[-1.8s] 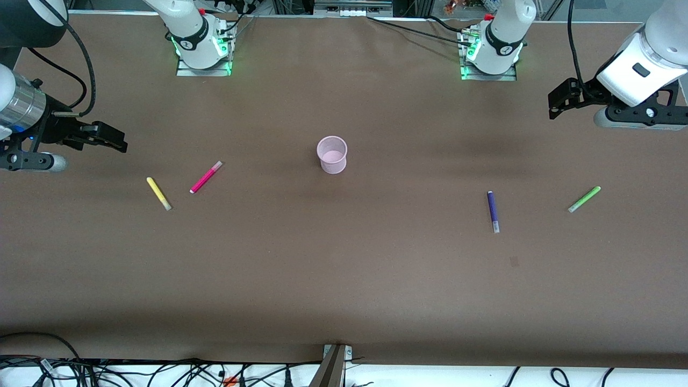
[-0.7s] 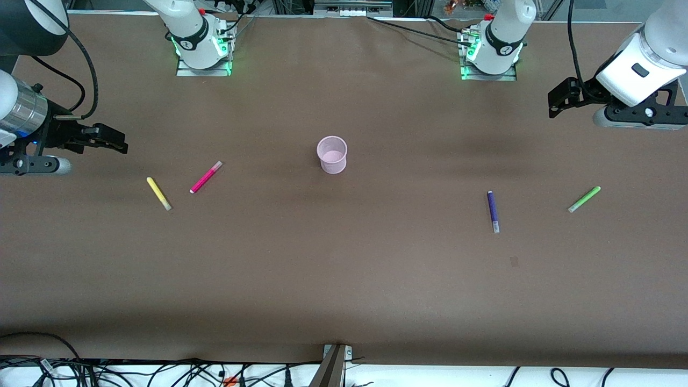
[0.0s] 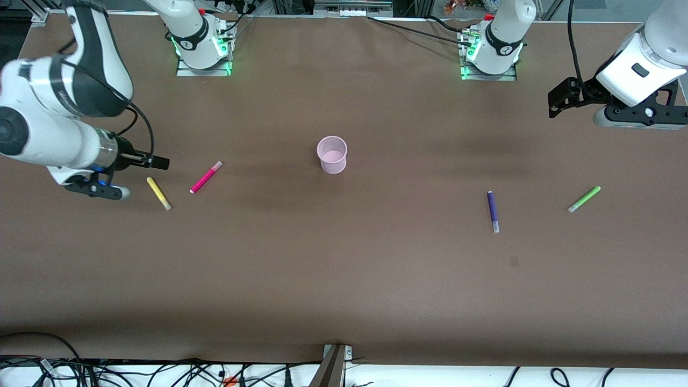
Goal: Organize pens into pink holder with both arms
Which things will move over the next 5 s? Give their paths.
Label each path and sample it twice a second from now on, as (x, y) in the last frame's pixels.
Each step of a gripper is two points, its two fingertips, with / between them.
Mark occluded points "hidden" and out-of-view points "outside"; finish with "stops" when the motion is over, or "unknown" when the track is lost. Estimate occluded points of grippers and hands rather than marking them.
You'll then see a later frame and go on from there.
pink pen: (206, 177) (206, 177) (206, 177) (206, 177) (208, 177) (225, 168) (265, 153) (306, 161) (314, 164) (319, 152) (322, 152)
robot's left gripper: (552, 113)/(596, 116) (552, 113)/(596, 115) (552, 113)/(596, 115) (551, 113)/(596, 115) (551, 113)/(596, 115) (552, 113)/(596, 115) (552, 113)/(596, 115) (552, 113)/(596, 115) (552, 113)/(596, 115) (546, 119)/(590, 121) (528, 140)/(567, 142)
robot's right gripper: (132, 158)/(165, 165) (160, 173)/(188, 181) (174, 175)/(199, 185) (187, 184)/(207, 193) (196, 190)/(201, 192) (210, 179)/(215, 181) (247, 168)/(251, 171) (294, 168)/(299, 172) (303, 173)/(307, 177) (309, 157)/(314, 161) (313, 156)/(318, 160)

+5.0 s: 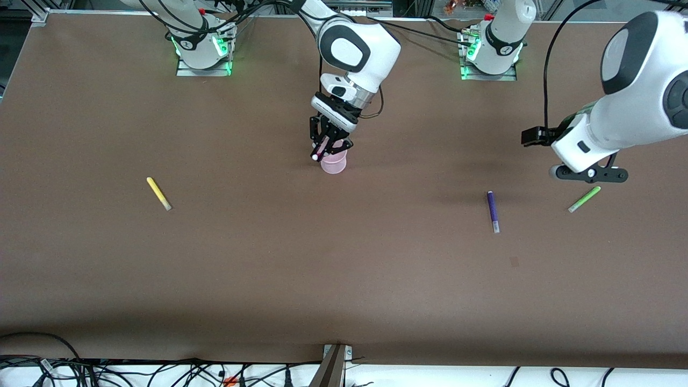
purple pen: (493, 212) (493, 212) (493, 212) (493, 212) (493, 212) (493, 212) (493, 212) (476, 201) (440, 179) (402, 155) (367, 139)
robot's left gripper: (526, 142)/(565, 144) (504, 165)/(537, 168) (491, 187)/(520, 189) (480, 192)/(507, 194) (479, 195)/(501, 196) (481, 196)/(498, 197) (487, 199)/(492, 199) (484, 197)/(489, 197) (459, 178)/(464, 177) (391, 144)/(396, 141) (348, 128)/(351, 122)
robot's right gripper: (313, 157)/(318, 160) (319, 154)/(324, 158) (316, 148)/(332, 159) (287, 147)/(311, 164) (214, 144)/(247, 159) (167, 158)/(207, 162) (149, 161)/(188, 160) (127, 162)/(165, 161) (123, 166)/(160, 164) (128, 170)/(165, 169) (121, 166)/(158, 165)

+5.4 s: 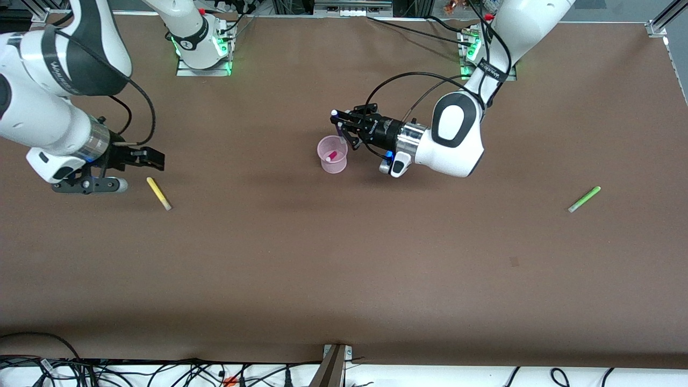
purple pen: (342, 128) (334, 135) (333, 141) stops
robot's left gripper: (331, 118)/(334, 113) (325, 127)/(328, 122) (327, 132)/(329, 127) (327, 143)/(336, 128) (352, 155)/(367, 135) (426, 147)/(453, 134) (507, 152)/(547, 148) (555, 130)/(600, 125) (563, 127)/(608, 123) (566, 129)/(611, 125) (559, 129)/(604, 126)
robot's right gripper: (125, 167)/(161, 167) (150, 181)/(185, 181) (120, 178)/(156, 181) (112, 177)/(149, 180) stops

